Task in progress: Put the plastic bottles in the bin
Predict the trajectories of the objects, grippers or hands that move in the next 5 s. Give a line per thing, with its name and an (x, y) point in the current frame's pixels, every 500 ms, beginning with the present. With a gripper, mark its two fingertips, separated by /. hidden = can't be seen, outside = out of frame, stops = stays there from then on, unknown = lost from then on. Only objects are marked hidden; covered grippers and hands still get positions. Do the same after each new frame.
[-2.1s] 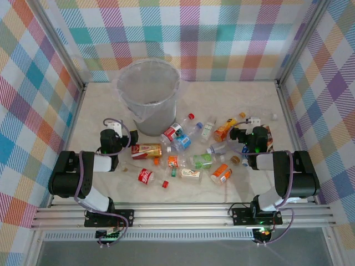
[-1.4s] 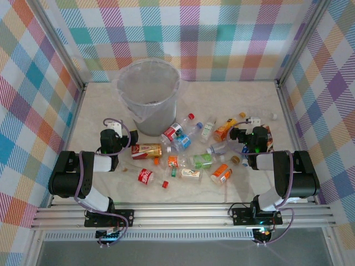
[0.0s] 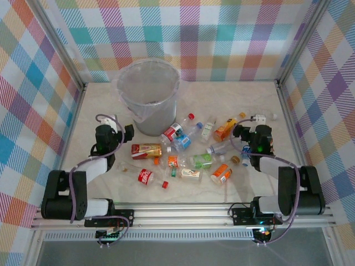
clear bottle with blue label and white cap: (250, 149) (250, 149) (250, 149) (250, 149) (250, 149) (250, 149) (250, 149) (249, 148) (248, 145) (227, 137) (205, 135)
robot's left gripper: (110, 127)/(128, 125) (110, 129)/(129, 124) (128, 137)/(145, 133) (147, 138)/(159, 142) (148, 139)/(159, 146) (148, 139)/(159, 146) (147, 138)/(158, 145) (147, 138)/(158, 144) (150, 141)/(162, 143) (167, 140)/(179, 139) (183, 126)/(194, 125)
robot's right gripper: (239, 123)/(258, 125) (246, 119)/(265, 126) (244, 132)/(262, 141) (246, 141)/(260, 148) (245, 147)/(258, 153) (243, 149)/(257, 156) (242, 150)/(255, 156) (242, 152)/(254, 157) (243, 147)/(253, 152) (220, 139)/(229, 141) (201, 143)/(206, 143)

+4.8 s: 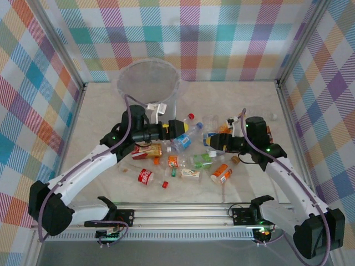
clear bottle with blue label and white cap: (211, 135) (196, 136) (194, 135) (191, 131) (181, 112) (166, 91) (152, 74) (152, 75) (155, 86) (155, 94) hidden
robot's left gripper: (177, 129)/(188, 128) (190, 128)/(199, 128) (192, 127)/(199, 127) (191, 127)/(197, 126) (180, 102)/(188, 104) (163, 80)/(173, 83) (142, 60)/(153, 60) (148, 64)/(158, 65) (152, 78)/(161, 80) (153, 89)/(163, 91) (156, 96)/(165, 99)
robot's right gripper: (207, 141)/(214, 142) (196, 144)/(199, 144) (193, 144)/(195, 143) (191, 144)/(196, 144) (202, 144)/(211, 138) (212, 142)/(224, 129) (212, 139)/(225, 125) (210, 139)/(223, 126) (210, 138)/(224, 128) (210, 139)/(224, 129) (210, 142)/(223, 132)

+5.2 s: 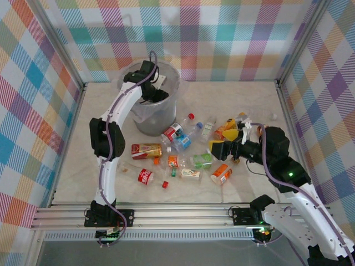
robot's left gripper: (155, 99)/(165, 101) (156, 104)/(166, 107) (155, 106)/(167, 110) (154, 106)/(167, 111) (149, 92)/(166, 96) (140, 78)/(161, 82) (152, 106)/(167, 112) (164, 130)/(178, 136) (174, 143)/(188, 150) (178, 146)/(191, 154) (176, 149)/(189, 157)
robot's right gripper: (209, 142)/(222, 133) (209, 144)/(221, 135) (209, 145)/(221, 136) (209, 143)/(223, 135) (209, 140)/(223, 134) (208, 136)/(224, 133) (223, 124)/(242, 129) (240, 119)/(260, 127) (245, 128)/(266, 131) (256, 129)/(276, 133) (255, 134)/(272, 138)

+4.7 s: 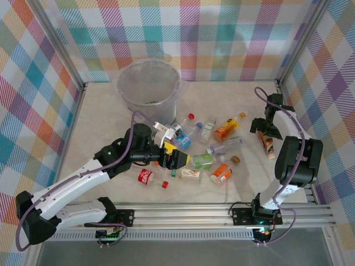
brown coffee bottle: (266, 141) (266, 141) (265, 141) (264, 140) (265, 139) (243, 134) (221, 133) (203, 138) (196, 140) (195, 141) (182, 120)
robot's left gripper: (177, 149)/(189, 157) (175, 150)/(188, 157) (174, 149)/(187, 157) (173, 150)/(186, 158) (174, 151)/(187, 159) (179, 145)/(192, 151) (183, 132)/(196, 135) (193, 127)/(201, 130) (195, 128)/(200, 129) (194, 129)/(198, 129) (179, 103)/(185, 104)
robot's right gripper: (256, 131)/(274, 136) (255, 135)/(271, 139) (256, 138)/(272, 142) (258, 139)/(269, 142) (260, 137)/(270, 141) (241, 129)/(250, 133) (215, 133)/(221, 135) (200, 140)/(203, 140) (195, 142)/(197, 143) (194, 143)/(197, 143) (211, 138)/(220, 127)

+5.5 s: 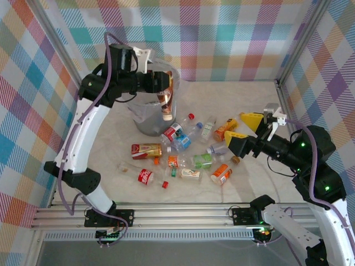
brown coffee bottle: (165, 94) (160, 88) (154, 82) (154, 87) (154, 95) (153, 99) (152, 102) (151, 105) (149, 106) hidden (149, 106)
robot's left gripper: (160, 80)/(169, 80) (148, 67)/(159, 67) (145, 64)/(156, 66) (150, 76)/(159, 78) (150, 89)/(159, 92) (150, 99)/(159, 102) (149, 101)/(160, 105) (149, 101)/(162, 104) (141, 84)/(159, 86) (146, 98)/(162, 101) (156, 130)/(168, 139)
robot's right gripper: (225, 131)/(240, 116) (225, 131)/(240, 116) (223, 133)/(238, 120) (222, 136)/(236, 123) (221, 138)/(235, 125) (221, 139)/(234, 126) (220, 140)/(234, 128) (220, 143)/(234, 133) (219, 146)/(235, 144) (228, 153)/(245, 160) (229, 162)/(242, 170)

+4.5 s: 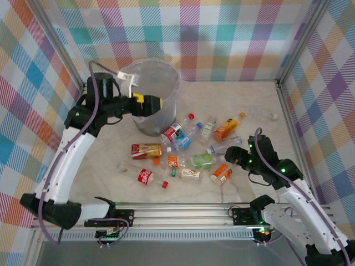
clear bottle with orange label and gold cap: (225, 171) (225, 171) (224, 171) (224, 171) (227, 160) (220, 149) (219, 147) (219, 147) (217, 145) (204, 131) (192, 118)
robot's left gripper: (146, 98)/(162, 102) (157, 131)/(168, 140) (159, 136)/(170, 145) (162, 140)/(172, 150) (174, 149)/(184, 157) (193, 153)/(205, 158) (207, 157)/(218, 161) (213, 157)/(221, 159) (213, 158)/(220, 159) (203, 145)/(210, 146) (176, 118)/(185, 120)
robot's right gripper: (228, 154)/(245, 160) (229, 162)/(242, 170) (225, 160)/(235, 168) (224, 161)/(233, 168) (225, 150)/(234, 155) (216, 138)/(224, 141) (213, 138)/(220, 140) (213, 137)/(221, 139) (213, 137)/(223, 140) (218, 132)/(233, 127) (219, 132)/(235, 121)

